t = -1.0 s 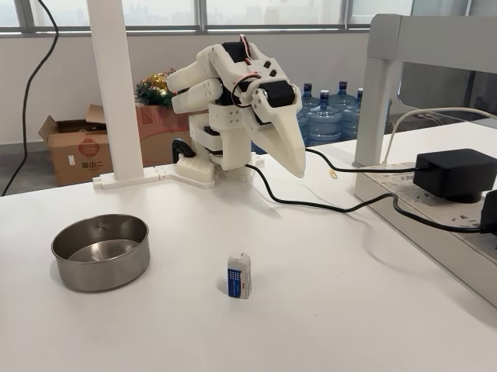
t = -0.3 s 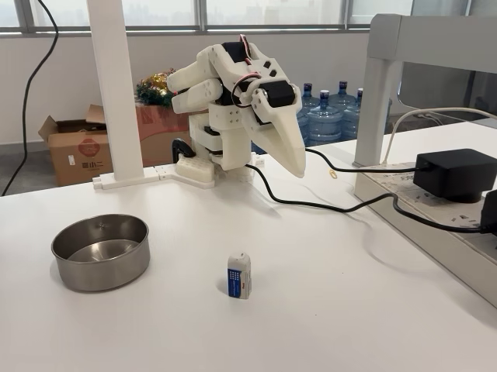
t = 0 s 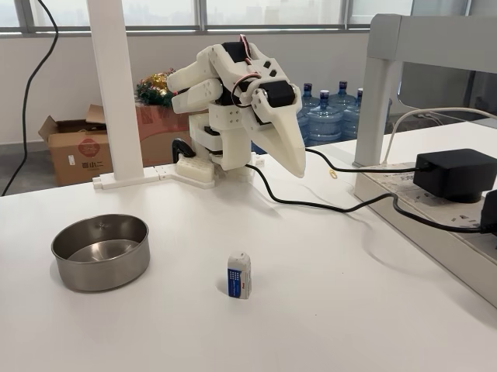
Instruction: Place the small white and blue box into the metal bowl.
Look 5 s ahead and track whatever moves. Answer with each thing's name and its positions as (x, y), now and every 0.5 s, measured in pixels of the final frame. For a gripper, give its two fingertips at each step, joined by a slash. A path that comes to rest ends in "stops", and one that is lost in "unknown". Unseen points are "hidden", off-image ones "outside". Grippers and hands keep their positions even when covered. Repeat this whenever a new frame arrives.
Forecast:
gripper: (302, 177)/(302, 177) (302, 177)/(302, 177) (302, 177)/(302, 177) (302, 177)/(302, 177) (302, 177)/(302, 177) (297, 178)/(298, 178) (283, 197)/(283, 196) (244, 207)/(243, 206) (239, 229)/(237, 229) (252, 244)/(215, 248) (266, 261)/(220, 267)

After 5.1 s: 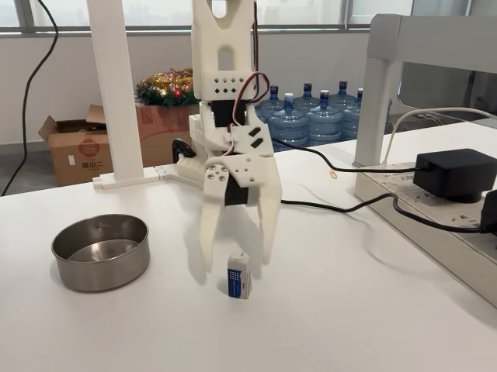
small white and blue box: (239, 276) (239, 276) (238, 275) (202, 244) (167, 214) (134, 195) (113, 226) (92, 250) stops
gripper: (267, 263)/(221, 269) (270, 282)/(222, 289) (262, 285)/(220, 290) (254, 284)/(243, 285) (222, 238)/(212, 239) (119, 187)/(110, 186) (118, 197)/(95, 194) (202, 168)/(200, 168) (351, 160)/(352, 159) (296, 180)/(297, 179) (291, 182)/(292, 182)

